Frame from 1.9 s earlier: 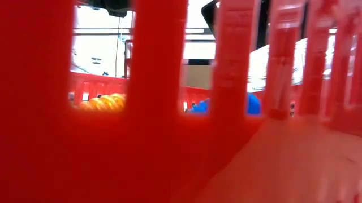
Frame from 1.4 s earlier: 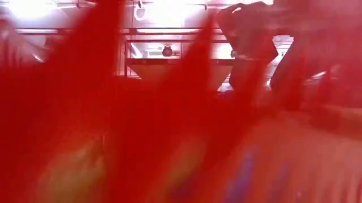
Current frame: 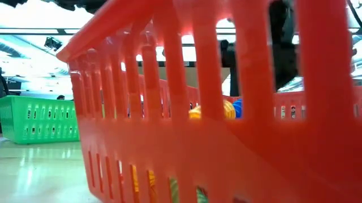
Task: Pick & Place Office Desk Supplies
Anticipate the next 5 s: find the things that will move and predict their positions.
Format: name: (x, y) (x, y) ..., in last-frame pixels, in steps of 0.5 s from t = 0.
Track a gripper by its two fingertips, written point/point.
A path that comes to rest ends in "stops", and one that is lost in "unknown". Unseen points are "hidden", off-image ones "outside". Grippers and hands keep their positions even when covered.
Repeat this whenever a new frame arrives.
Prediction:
orange cord bundle: hidden hidden hidden hidden hidden (198, 68) (269, 3) (288, 68) (282, 82) (290, 116) (293, 124)
robot's left gripper: outside (114, 11)/(108, 7) (119, 17)/(114, 13) (120, 19)/(116, 15) (120, 20)/(115, 16) (121, 27)/(116, 24) (121, 30)/(116, 27) (119, 30)/(113, 27) (119, 30)/(113, 26) (118, 34)/(112, 31) (118, 35)/(112, 31)
robot's right gripper: (254, 109)/(233, 104) (245, 135)/(225, 129) (250, 147)/(239, 143) (231, 136)/(231, 136) (210, 113)/(210, 113) (198, 63)/(198, 63) outside (321, 65)/(319, 65) (325, 67)/(273, 69) outside/(297, 25) outside

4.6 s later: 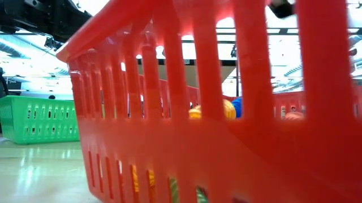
yellow and green crayon box: hidden hidden hidden hidden hidden hidden hidden hidden hidden (301, 71) (240, 45)
robot's right gripper: outside/(318, 46) outside outside outside outside outside outside outside (356, 64)/(356, 64) (302, 45)/(302, 45) (244, 11)/(244, 11)

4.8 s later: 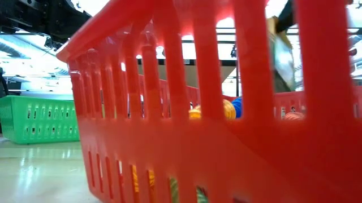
green plastic basket: (50, 120) (50, 120) (50, 120) (50, 120) (50, 120) (52, 120) (56, 120) (60, 120) stops
yellow and green crayon box: (279, 58) (182, 25) (123, 22) (86, 33) (81, 55) (81, 65) (87, 81) (94, 97) (91, 102) (88, 104) (88, 104)
robot's left gripper: (117, 35)/(110, 30) (109, 22)/(102, 19) (52, 5)/outside (58, 14)/(46, 9) (65, 18)/(57, 13) (66, 18)/(58, 14) (66, 21)/(58, 16) stops
robot's right gripper: (274, 26)/(274, 26) outside outside (105, 14)/(105, 14) (98, 19)/(98, 19) (72, 49)/(72, 49) (75, 62)/(75, 62) (89, 75)/(89, 75) (90, 77)/(90, 77) (95, 85)/(92, 77) (96, 68)/(93, 58)

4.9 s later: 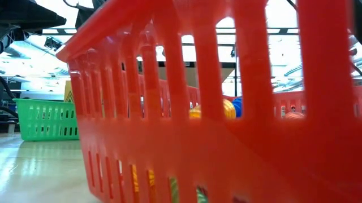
robot's left gripper: (65, 20)/(56, 16) (64, 20)/(56, 16) (64, 20)/(56, 16) (64, 20)/(56, 16) (64, 20)/(56, 16) (64, 20)/(56, 16) (63, 20)/(53, 15) (61, 29)/(52, 21) (51, 29)/(50, 27) (88, 60)/(88, 59) (76, 84)/(76, 84)
robot's right gripper: (99, 71)/(95, 58) (86, 82)/(86, 82) (91, 99)/(91, 99) (83, 96)/(83, 96) (79, 93)/(79, 93) (88, 93)/(88, 93) (98, 86)/(98, 85) (142, 33)/(142, 33) (193, 44)/(193, 44) (219, 46)/(219, 46) (226, 42)/(226, 42)

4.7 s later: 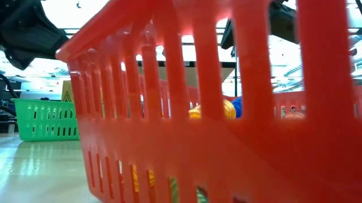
green plastic basket: (59, 120) (61, 120) (63, 120) (65, 120) stops
yellow and green crayon box: (85, 105) (86, 105) (87, 105) (89, 106) (93, 108) (96, 109) stops
robot's left gripper: (85, 60)/(85, 59) (75, 91)/(75, 91) (66, 106)/(66, 106) (68, 94)/(68, 94) (66, 65)/(66, 65) (71, 64)/(71, 64) (66, 83)/(66, 83) (79, 17)/(79, 17) (76, 11)/(76, 10) stops
robot's right gripper: (224, 44)/(224, 44) (225, 40)/(225, 40) (225, 40)/(225, 40) (226, 42)/(226, 42) (226, 42)/(226, 42) (226, 42)/(226, 42) (226, 41)/(226, 41) (168, 46)/(167, 46) (236, 89)/(218, 83) outside/(338, 75) outside/(359, 114)

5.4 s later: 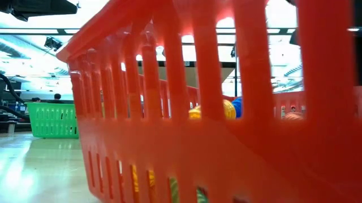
green-sided cardboard box: hidden hidden hidden hidden hidden hidden hidden hidden hidden (360, 68) (317, 50)
robot's right gripper: outside/(338, 128) (361, 130)/(361, 130) outside outside outside outside outside outside outside outside outside

